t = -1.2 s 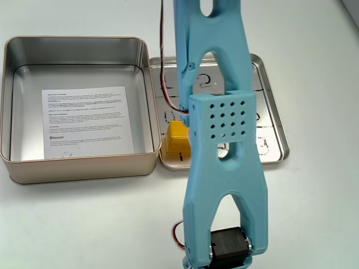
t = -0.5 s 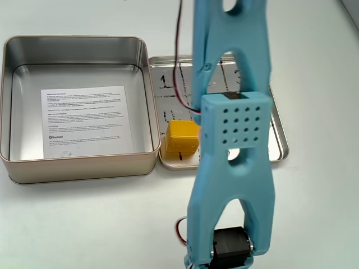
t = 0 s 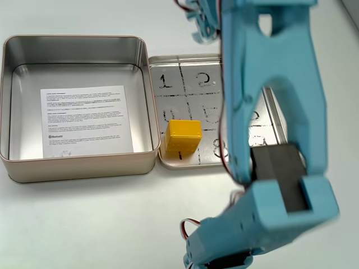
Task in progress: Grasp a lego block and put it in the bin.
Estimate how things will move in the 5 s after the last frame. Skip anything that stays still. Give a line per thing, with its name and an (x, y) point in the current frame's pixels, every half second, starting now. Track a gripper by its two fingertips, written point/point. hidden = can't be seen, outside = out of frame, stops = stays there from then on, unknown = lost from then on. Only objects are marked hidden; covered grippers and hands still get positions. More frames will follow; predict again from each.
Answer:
yellow lego block: (183, 136) (183, 136) (183, 136) (183, 136) (183, 136) (183, 136) (182, 136) (180, 131) (180, 99) (139, 35) (57, 42)
blue robot gripper: (197, 40)/(202, 27) (194, 92)/(195, 75) (192, 132)/(191, 106) (195, 148)/(193, 113) (195, 154)/(192, 117) (187, 160)/(186, 122) (187, 161)/(185, 127) (185, 147)/(185, 123) (186, 116)/(185, 93) (152, 53)/(146, 32) (74, 57)/(61, 38)

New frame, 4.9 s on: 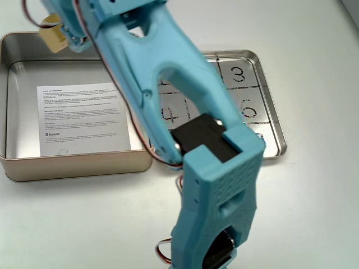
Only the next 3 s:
yellow lego block: (58, 32) (53, 84) (69, 89) (84, 94) (88, 96) stops
blue robot gripper: (75, 48)/(63, 28) (67, 96)/(55, 77) (82, 102)/(70, 82) (96, 107)/(84, 86) outside outside outside

